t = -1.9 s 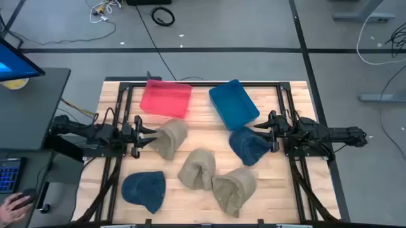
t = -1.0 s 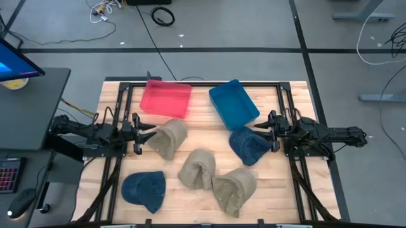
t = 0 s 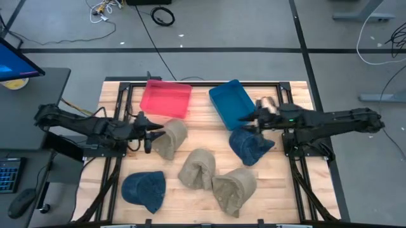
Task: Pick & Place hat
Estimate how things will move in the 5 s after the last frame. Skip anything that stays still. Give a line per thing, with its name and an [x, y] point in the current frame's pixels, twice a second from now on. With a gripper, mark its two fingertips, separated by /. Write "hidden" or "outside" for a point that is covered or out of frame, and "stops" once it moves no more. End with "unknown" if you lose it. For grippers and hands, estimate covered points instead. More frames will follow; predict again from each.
tan cap: [167, 138] [167, 138] [167, 138] [168, 138] [172, 136] [179, 128] [170, 101] [165, 94] [163, 99] stops
robot's left gripper: [164, 128]/[166, 133] [166, 136]/[167, 142] [168, 134]/[170, 139] [165, 127]/[167, 137] [168, 130]/[168, 131] [174, 122]/[174, 122] [160, 92]/[161, 92] [159, 97]/[160, 97] [155, 101]/[156, 101] [153, 101]/[156, 100] [158, 91]/[164, 92]
robot's right gripper: [235, 127]/[235, 120] [223, 133]/[223, 128] stops

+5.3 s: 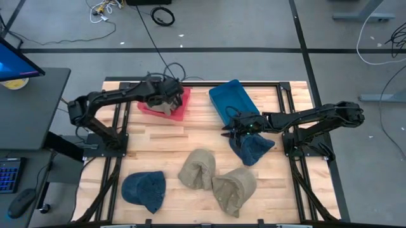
tan cap: [197, 170] [197, 170] [197, 170] [197, 170] [197, 170] [197, 170] [198, 169] [199, 167] [200, 164] [198, 161] [198, 159]
robot's left gripper: [165, 91]/[170, 94] [172, 105]/[175, 110] [182, 119]/[182, 124] [191, 135]/[192, 139] [192, 142]/[193, 147] [192, 144]/[192, 149] [192, 147]/[192, 152] [191, 151]/[192, 156] [196, 155]/[196, 160] [198, 151]/[198, 160] [193, 148]/[194, 155]
robot's right gripper: [221, 135]/[222, 130] [219, 148]/[219, 143] [223, 166]/[221, 160] [227, 181]/[225, 175] [216, 180]/[214, 174] [206, 173]/[205, 167] [206, 166]/[206, 161] [208, 163]/[207, 161] [207, 158]/[207, 158] [199, 151]/[199, 151] [200, 150]/[200, 150]

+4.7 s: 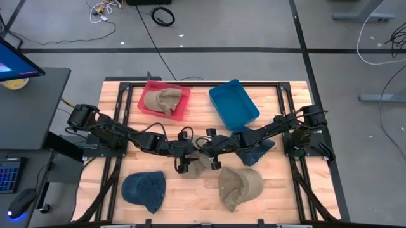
tan cap: [195, 158] [200, 160] [197, 158] [187, 131] [177, 113] [170, 107] [162, 101] stops
robot's left gripper: [197, 149]/[197, 158] [194, 148]/[194, 153] [194, 150]/[194, 150] [185, 135]/[185, 135] [165, 99]/[165, 99] [162, 93]/[162, 93] [156, 102]/[156, 102] [157, 96]/[161, 97] [164, 93]/[168, 96] [196, 136]/[195, 142] [198, 151]/[196, 157]
robot's right gripper: [199, 151]/[199, 151] [200, 152]/[200, 152] [202, 151]/[202, 148] [210, 142]/[211, 133] [220, 141]/[221, 132] [221, 142]/[223, 133] [221, 142]/[223, 133] [221, 147]/[222, 138] [231, 173]/[231, 164] [236, 180]/[238, 172] [242, 175]/[245, 166]

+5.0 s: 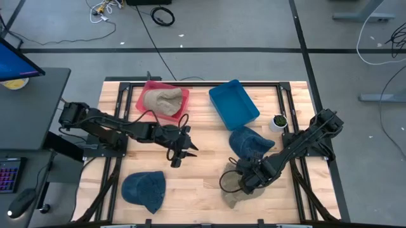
tan cap: [242, 184] [245, 186] [225, 179] [218, 174] [217, 172] [218, 169] [207, 154] [180, 112] [176, 107] [173, 102] [171, 99]
dark blue cap: [251, 146] [251, 146] [243, 145] stops
robot's left gripper: [198, 151]/[196, 157] [197, 157]/[196, 163] [204, 158]/[202, 164] [213, 154]/[211, 165] [210, 153]/[209, 161] [210, 155]/[210, 156] [201, 147]/[201, 148] [162, 101]/[163, 102] [152, 100]/[154, 99] [159, 107]/[162, 107] [163, 103]/[169, 103]
robot's right gripper: [242, 175]/[245, 166] [244, 176]/[245, 171] [221, 167]/[221, 167] [213, 157]/[213, 157] [213, 156]/[213, 156] [213, 157]/[212, 153] [221, 152]/[222, 142] [230, 163]/[230, 153] stops

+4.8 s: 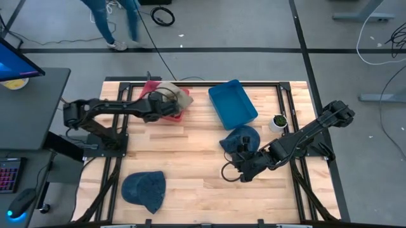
robot's left gripper: [161, 107]/[166, 106] [162, 94]/[168, 96] [163, 94]/[169, 97] [161, 95]/[164, 96] [157, 94]/[157, 94] [168, 94]/[169, 94] [162, 100]/[163, 100] [166, 93]/[170, 94] [178, 102]/[179, 103] [174, 102]/[174, 102] [172, 100]/[173, 100]

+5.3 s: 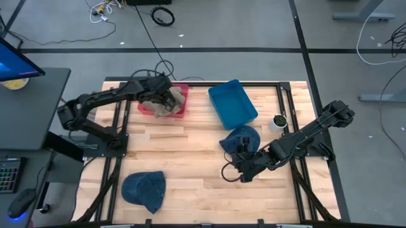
dark blue cap: [241, 145] [241, 145] [241, 145] [241, 145] [241, 145] [241, 145] [241, 145] [241, 147] [242, 150] [239, 114] [240, 100]
robot's left gripper: [166, 98]/[167, 98] [172, 98]/[174, 102] [178, 110]/[179, 114] [181, 116]/[182, 120] [181, 116]/[182, 120] [187, 122]/[187, 125] stops
robot's right gripper: [231, 163]/[230, 154] [234, 158]/[234, 149] [242, 143]/[242, 134] [238, 148]/[237, 139] [238, 142]/[237, 134] [237, 144]/[236, 136] [236, 144]/[236, 136] [238, 142]/[240, 135] [235, 150]/[235, 149] [237, 110]/[237, 110] [230, 103]/[230, 102]

